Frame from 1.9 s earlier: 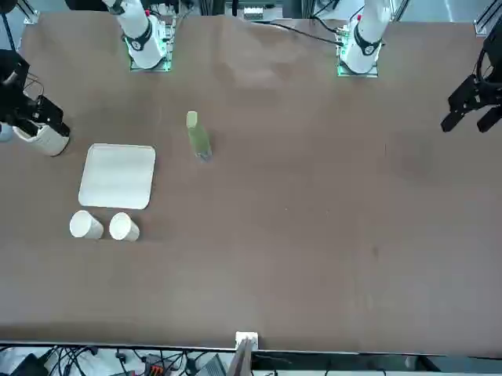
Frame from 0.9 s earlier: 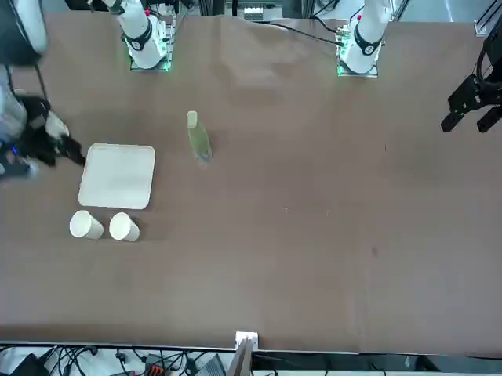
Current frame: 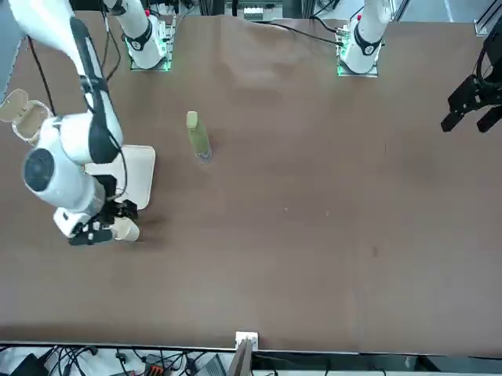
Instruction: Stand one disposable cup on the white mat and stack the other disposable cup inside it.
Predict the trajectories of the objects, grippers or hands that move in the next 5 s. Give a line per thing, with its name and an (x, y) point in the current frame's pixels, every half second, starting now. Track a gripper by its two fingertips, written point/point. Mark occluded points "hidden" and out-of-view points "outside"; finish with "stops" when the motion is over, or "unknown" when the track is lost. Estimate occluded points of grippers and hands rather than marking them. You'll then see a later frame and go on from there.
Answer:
white disposable cup: (124, 227) (124, 227) (124, 228) (122, 226) (110, 211) (99, 187) (110, 180) (115, 178) stops
left gripper: (136, 217)/(111, 219) (140, 222)/(120, 224) (138, 222)/(125, 223) (132, 220)/(124, 220) (118, 204)/(110, 204) (107, 181)/(99, 181) (116, 174)/(107, 174) (117, 173)/(104, 174) (113, 177)/(88, 180) (100, 200)/(75, 202) (101, 224)/(78, 226)

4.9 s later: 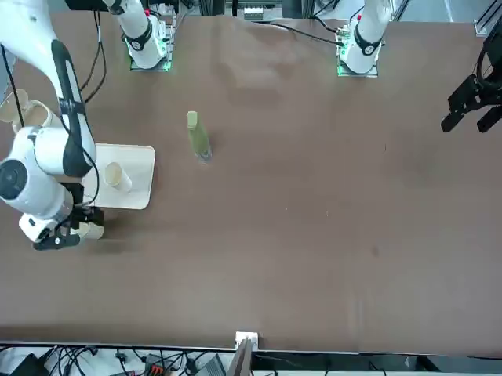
white disposable cup: (86, 226) (86, 227) (86, 229) (81, 233) (68, 209) (82, 181) (96, 173) (103, 172) (108, 174) (113, 177) (115, 178)
left gripper: (101, 223)/(77, 226) (100, 224)/(82, 226) (98, 225)/(86, 226) (90, 228)/(82, 228) (78, 201)/(70, 201) (92, 173)/(84, 174) (104, 166)/(96, 167) (109, 165)/(100, 166) (100, 164)/(83, 166) (90, 163)/(65, 166) (74, 148)/(42, 152)

